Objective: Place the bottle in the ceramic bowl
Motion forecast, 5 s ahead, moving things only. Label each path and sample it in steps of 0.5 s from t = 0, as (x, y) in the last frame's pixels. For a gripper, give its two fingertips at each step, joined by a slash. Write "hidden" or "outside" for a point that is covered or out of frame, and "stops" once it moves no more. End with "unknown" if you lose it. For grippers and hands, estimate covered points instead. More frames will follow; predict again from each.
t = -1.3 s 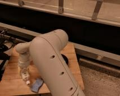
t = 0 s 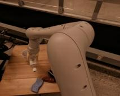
small clear bottle with white cap: (33, 62) (35, 59) (36, 61) (41, 57) (48, 59) (54, 60) (59, 61) (59, 62) stops
robot's right gripper: (30, 63)/(31, 63) (33, 58)/(34, 58) (34, 61)/(35, 60) (38, 57)/(39, 57) (52, 54)/(53, 54) (57, 57)/(58, 57) (58, 59)/(59, 59) (58, 60)/(59, 60) (54, 60)/(61, 61) (51, 59)/(64, 61) (51, 59)/(63, 61)

